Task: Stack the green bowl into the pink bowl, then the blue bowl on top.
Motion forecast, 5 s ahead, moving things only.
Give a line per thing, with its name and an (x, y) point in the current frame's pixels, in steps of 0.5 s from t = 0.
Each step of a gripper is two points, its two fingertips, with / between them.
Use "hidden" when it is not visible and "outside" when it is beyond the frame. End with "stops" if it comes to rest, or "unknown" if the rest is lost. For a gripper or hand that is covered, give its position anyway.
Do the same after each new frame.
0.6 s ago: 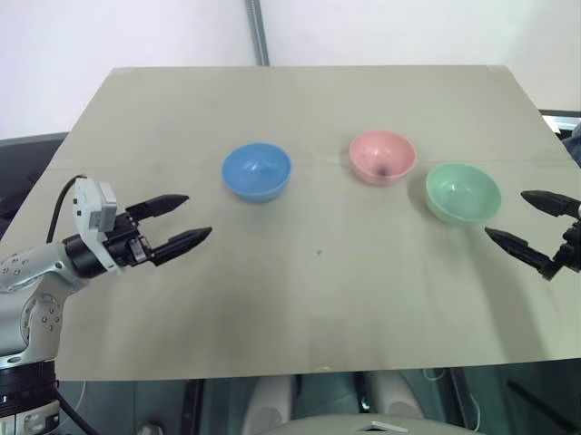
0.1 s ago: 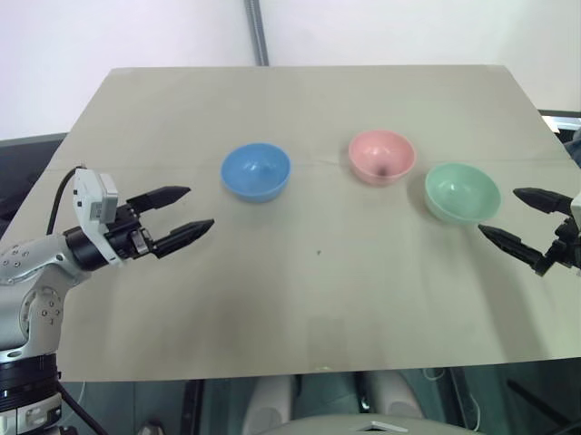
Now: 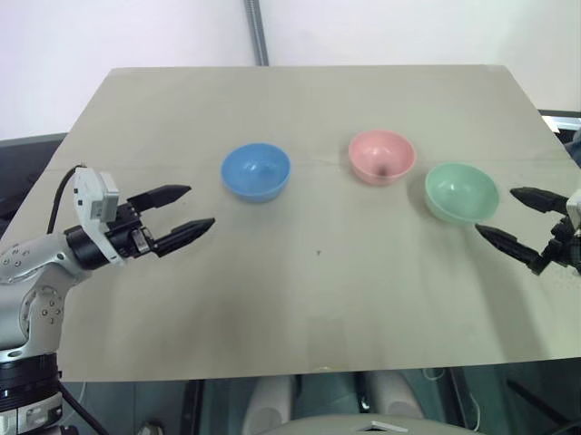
pink bowl: (382, 158) (381, 157) (380, 157) (380, 163) (334, 193) (310, 230) (306, 238) stops
green bowl: (462, 193) (462, 193) (462, 193) (462, 193) (462, 193) (462, 193) (462, 193) (462, 193) (451, 184) (394, 186) (316, 209)
left gripper: (192, 188)/(215, 219) (219, 197)/(241, 232) (246, 207)/(268, 244) (236, 215)/(259, 250) (220, 226)/(238, 261) (211, 230)/(223, 270) (212, 227)/(227, 267) (251, 212)/(260, 257) (255, 210)/(264, 255) (243, 210)/(253, 253) (224, 212)/(235, 252)
right gripper: (509, 190)/(475, 225) (445, 182)/(421, 208) (381, 173)/(367, 191) (367, 184)/(363, 192) (332, 223)/(326, 234) (311, 258)/(309, 272) (316, 250)/(322, 280) (421, 189)/(406, 213) (428, 194)/(413, 208) (381, 209)/(370, 220) (316, 229)/(310, 252)

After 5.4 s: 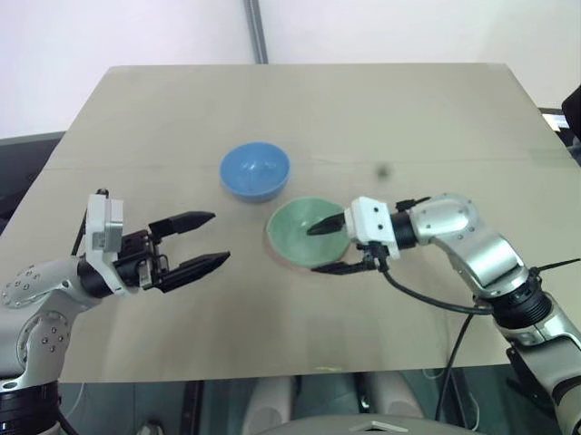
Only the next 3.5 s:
blue bowl: (255, 172) (255, 172) (255, 172) (263, 162) (271, 152) (287, 171) (298, 202) (308, 227)
left gripper: (215, 215)/(231, 253) (173, 165)/(209, 199) (204, 152)/(219, 198) (227, 168)/(235, 195) (249, 184)/(252, 191) (253, 188)/(257, 200) (245, 185)/(255, 209) (231, 194)/(247, 224)
right gripper: (306, 233)/(310, 269) (368, 179)/(356, 213) (380, 181)/(368, 215) (383, 180)/(369, 214) (386, 178)/(371, 212) (392, 185)/(377, 217) (399, 196)/(383, 228) (404, 208)/(390, 240)

